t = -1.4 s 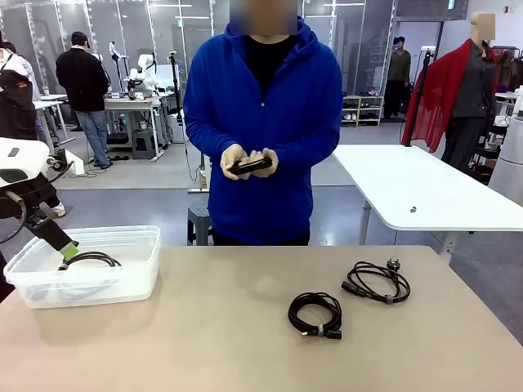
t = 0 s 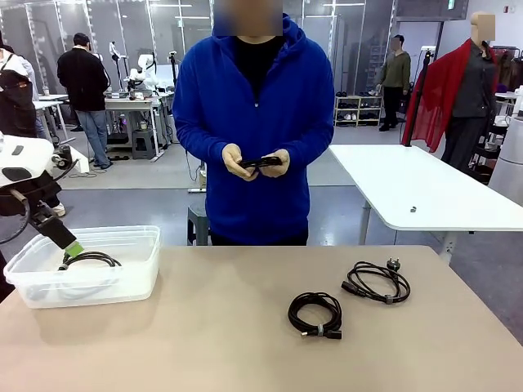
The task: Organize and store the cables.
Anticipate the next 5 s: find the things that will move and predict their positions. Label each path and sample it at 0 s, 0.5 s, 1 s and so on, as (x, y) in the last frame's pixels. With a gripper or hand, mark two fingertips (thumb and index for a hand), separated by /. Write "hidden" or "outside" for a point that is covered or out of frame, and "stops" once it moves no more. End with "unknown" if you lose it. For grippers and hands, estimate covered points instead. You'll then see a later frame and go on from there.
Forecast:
coiled black cable: (260, 163) (269, 165) (278, 167) (287, 169) (342, 167) (382, 171) (378, 175) (365, 180) (363, 179) (343, 172) (304, 172)
small grey cable tie: (413, 210) (413, 210) (413, 210) (413, 210) (413, 210) (413, 210) (413, 210) (413, 210) (410, 202) (364, 158) (317, 153)
hand on the left: (240, 163)/(250, 175) (251, 166)/(260, 176) (261, 169)/(271, 177) (271, 171)/(281, 179) (336, 169)/(344, 177) (387, 172)/(391, 180) (386, 177)/(387, 182) (377, 180)/(379, 185) (373, 181)/(375, 187) (339, 174)/(346, 180) (295, 176)/(304, 183)
hand on the right: (266, 158)/(261, 169) (276, 158)/(269, 168) (287, 158)/(276, 166) (298, 158)/(284, 165) (355, 161)/(342, 165) (392, 166)/(384, 170) (391, 174)/(383, 175) (409, 204)/(418, 207) (405, 201)/(413, 202) (366, 167)/(360, 162) (322, 161)/(315, 154)
robot's left gripper: (75, 252)/(55, 231) (83, 246)/(65, 223) (74, 234)/(55, 211) (66, 234)/(49, 210) (66, 234)/(48, 210) (60, 232)/(43, 209) (5, 235)/outside (2, 239)/outside stops

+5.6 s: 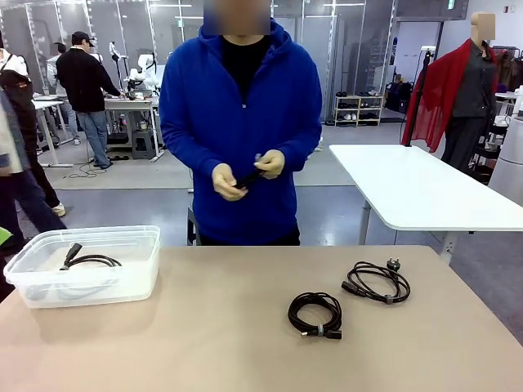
coiled black cable: (248, 179) (230, 188) (244, 186) (257, 187) (261, 179) (263, 172) stops
small grey cable tie: (258, 158) (223, 167) (237, 167) (247, 163) (255, 159) (260, 158) (258, 163) (257, 167) stops
hand on the left: (235, 183)/(245, 192) (221, 164)/(219, 171) (234, 164)/(236, 168) (244, 160)/(249, 166) (253, 161)/(257, 168) (260, 161)/(263, 170) (256, 164)/(261, 173) stops
hand on the right: (260, 161)/(255, 165) (228, 169)/(223, 174) (244, 166)/(239, 169) (259, 166)/(253, 170) (261, 159)/(258, 164) (262, 155)/(261, 162) (262, 162)/(260, 169) (261, 166)/(260, 174) stops

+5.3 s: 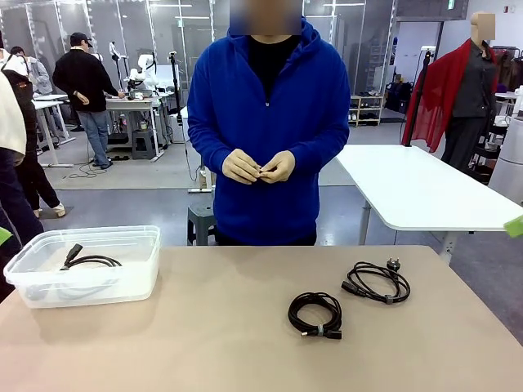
coiled black cable: (261, 171) (261, 171) (261, 172) (262, 173) (262, 172) (263, 167) (263, 163) (264, 158) (265, 153) (267, 154) (272, 160)
small grey cable tie: (260, 170) (259, 170) (259, 171) (260, 170) (262, 166) (261, 162) (260, 158) (261, 151) (263, 145) (267, 151) (274, 158)
hand on the left: (258, 167)/(259, 176) (257, 167)/(258, 175) (256, 168)/(258, 175) (258, 167)/(261, 174) (259, 164)/(263, 169) (258, 160)/(262, 166) (257, 157)/(261, 162) (258, 151)/(262, 156) (261, 145)/(263, 151) (261, 147)/(265, 155) (261, 153)/(272, 165)
hand on the right: (261, 169)/(260, 175) (261, 169)/(259, 175) (260, 169)/(260, 176) (261, 168)/(263, 175) (263, 164)/(266, 171) (264, 161)/(266, 168) (264, 158)/(266, 165) (264, 152)/(265, 159) (265, 146)/(265, 153) (268, 148)/(268, 156) (279, 153)/(276, 163)
robot's right gripper: (518, 212)/(503, 233) (471, 241)/(466, 269) (447, 268)/(448, 298) (451, 264)/(452, 293) (445, 268)/(448, 298) (417, 265)/(427, 294) (402, 271)/(410, 297) (395, 280)/(403, 305) (390, 285)/(398, 309) (389, 294)/(396, 313) (389, 296)/(393, 308)

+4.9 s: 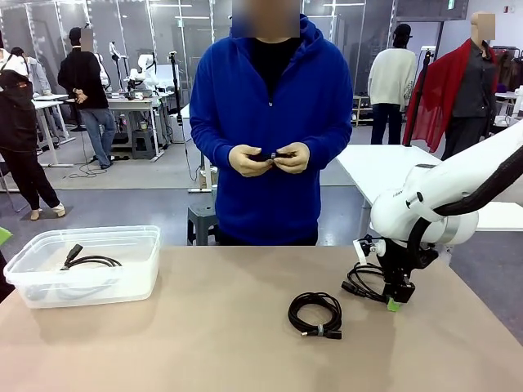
black power cord with plug: (378, 282) (379, 277) (380, 273) (377, 267) (360, 253) (321, 252) (285, 255) (252, 276) (242, 293) (241, 305) (242, 312)
coiled black cable: (270, 158) (280, 170) (289, 183) (303, 198) (337, 227) (350, 244) (342, 243) (357, 232) (380, 251) (400, 294) (405, 304)
small grey cable tie: (273, 155) (280, 168) (286, 181) (297, 196) (322, 219) hidden hidden (349, 222) (359, 247) (376, 289) (380, 297)
hand on the left: (260, 150)/(270, 163) (268, 163)/(277, 174) (276, 175)/(283, 186) (287, 191)/(292, 200) (311, 217)/(309, 227) (242, 237)/(236, 245) (254, 240)/(248, 247) outside outside outside outside
hand on the right: (278, 150)/(275, 160) (286, 164)/(282, 173) (294, 177)/(289, 187) (306, 195)/(303, 204) (337, 231)/(344, 237) (354, 238)/(360, 245) (344, 234)/(351, 244) (364, 229)/(370, 241) (380, 245)/(393, 259) (383, 278)/(409, 291) (383, 282)/(406, 295)
robot's right gripper: (390, 300)/(392, 307) (390, 299)/(391, 304) (393, 285)/(394, 289) (387, 270)/(388, 273) (368, 255)/(369, 259) (332, 253)/(333, 257) (291, 257)/(292, 262) (256, 279)/(257, 283) (244, 298)/(245, 302) (244, 304)/(245, 318) (243, 300)/(245, 320)

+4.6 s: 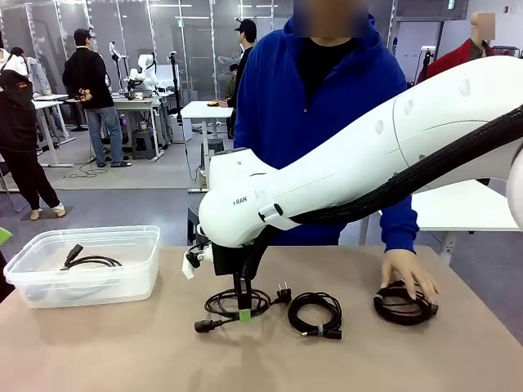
hand on the left: outside outside outside (226, 243)/(221, 250) (235, 240)/(230, 247) (251, 232)/(247, 240) (249, 232)/(245, 240) (238, 235)/(234, 242) (221, 237)/(217, 245) stops
hand on the right: (384, 285)/(413, 297) (383, 282)/(404, 295) (346, 225)/(355, 234) (324, 224)/(326, 230) (331, 238)/(336, 245) (341, 238)/(347, 245) (337, 240)/(344, 246) (318, 240)/(325, 246) (304, 240)/(310, 246) stops
robot's left gripper: (2, 239)/outside (2, 239)/outside (2, 239)/outside (2, 239)/outside (2, 239)/outside (2, 239)/outside (2, 239)/outside (2, 239)/outside (2, 239)/outside (22, 247)/(14, 217) (84, 259)/(82, 224)
robot's right gripper: (244, 302)/(245, 320) (243, 298)/(245, 320) (244, 290)/(244, 315) (260, 264)/(259, 288) (313, 226)/(311, 250) (353, 222)/(348, 243) (392, 237)/(387, 257) (431, 230)/(429, 249) (452, 244)/(455, 266) (455, 251)/(460, 276) (459, 253)/(467, 283)

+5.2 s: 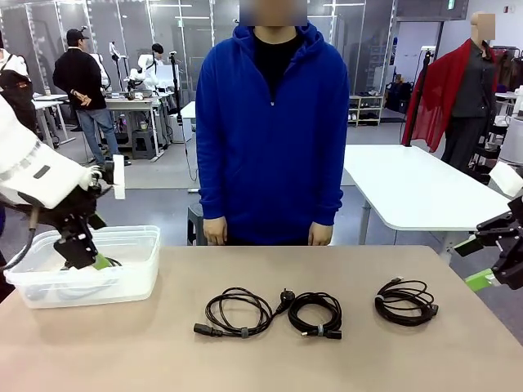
robot's left gripper: (101, 264)/(101, 227) (138, 288)/(142, 247) (169, 288)/(172, 250) (201, 297)/(202, 261) (219, 312)/(217, 276) (219, 312)/(218, 276) (219, 320)/(218, 285) (220, 329)/(220, 296) (231, 334)/(230, 302) (240, 340)/(239, 308) (248, 342)/(246, 313)

